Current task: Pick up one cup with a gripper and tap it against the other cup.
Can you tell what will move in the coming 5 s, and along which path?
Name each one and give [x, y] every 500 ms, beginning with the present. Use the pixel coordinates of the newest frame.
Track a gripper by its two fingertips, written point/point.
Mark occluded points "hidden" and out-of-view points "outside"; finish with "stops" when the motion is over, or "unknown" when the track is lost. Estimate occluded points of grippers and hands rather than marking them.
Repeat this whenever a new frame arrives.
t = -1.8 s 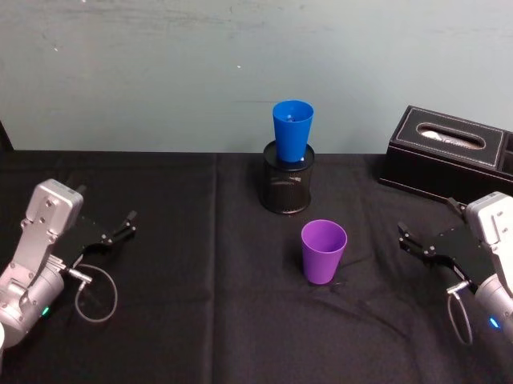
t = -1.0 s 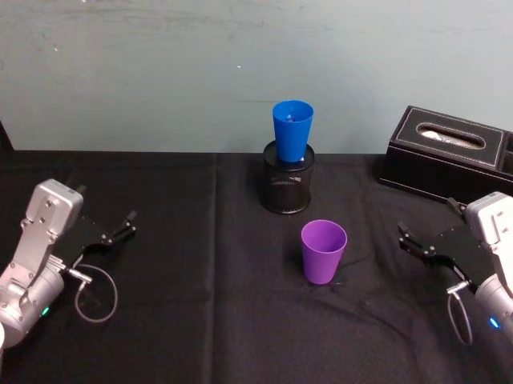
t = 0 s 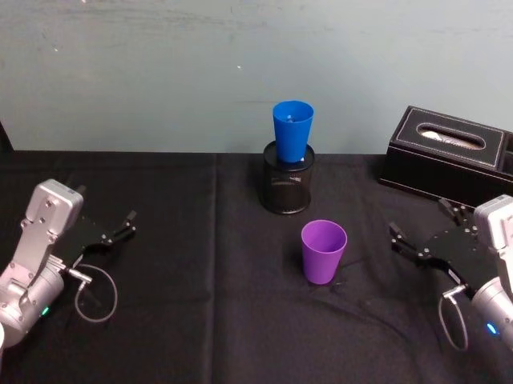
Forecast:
robot's right gripper: [393, 230]/[438, 206] [363, 243]/[407, 218] [345, 254]/[388, 227] [328, 266]/[369, 237] [319, 270]/[359, 242] [315, 267]/[354, 239] [305, 265]/[342, 237] [299, 259]/[336, 232] [297, 257]/[334, 230] [300, 254]/[330, 232] [302, 253]/[329, 233]

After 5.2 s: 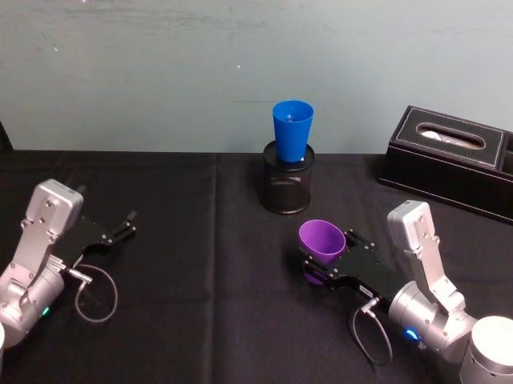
purple plastic cup: [321, 250] [324, 238] [328, 225] [333, 218] [339, 208] [338, 196] [335, 175] [330, 159] [326, 148] [321, 142] [317, 138]
robot's right gripper: [302, 253]/[329, 233] [304, 241]/[332, 222] [307, 227]/[337, 208] [313, 221]/[343, 202] [318, 210]/[349, 192] [318, 196]/[348, 179] [314, 174]/[344, 158] [310, 158]/[340, 143] [306, 144]/[336, 129] [300, 141]/[330, 126] [296, 137]/[326, 122]

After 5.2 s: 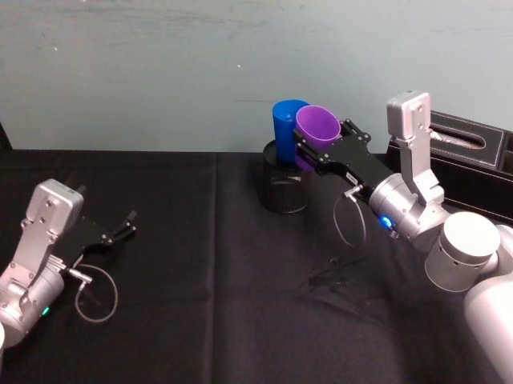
purple plastic cup: [316, 137] [313, 135] [317, 138] [321, 142] [326, 154] [331, 168] [333, 173] [335, 178] [337, 189] [340, 200] [343, 206]
robot's right gripper: [296, 136]/[325, 121] [294, 134]/[323, 119] [296, 133]/[325, 118] [300, 142]/[329, 127] [306, 152]/[335, 138] [311, 166]/[340, 151] [314, 173]/[343, 158] [314, 176]/[344, 160] [316, 188]/[345, 172] [319, 200]/[348, 183] [321, 206]/[351, 188]

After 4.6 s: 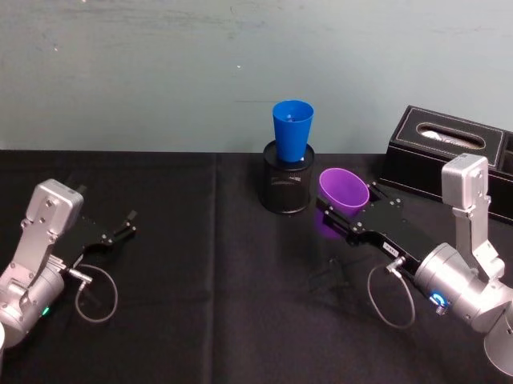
purple plastic cup: [341, 202] [343, 206] [341, 216] [337, 226] [329, 237] [324, 245] [325, 249] stops
robot's right gripper: [320, 202]/[349, 185] [322, 206]/[351, 189] [325, 213]/[354, 195] [316, 228]/[344, 209] [308, 238]/[336, 220] [302, 248]/[330, 228] [305, 250]/[333, 231] stops

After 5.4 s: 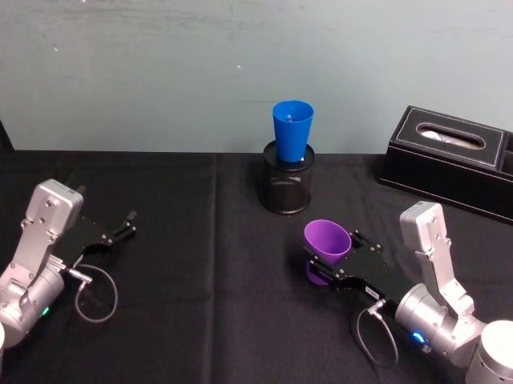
robot's right gripper: [306, 253]/[334, 234] [306, 253]/[334, 234] [302, 257]/[339, 231] [302, 257]/[339, 231] [302, 251]/[340, 225] [305, 238]/[344, 212] [308, 231]/[348, 206] [330, 216]/[373, 197] [352, 208]/[396, 193] [360, 210]/[404, 196] [362, 220]/[405, 208]

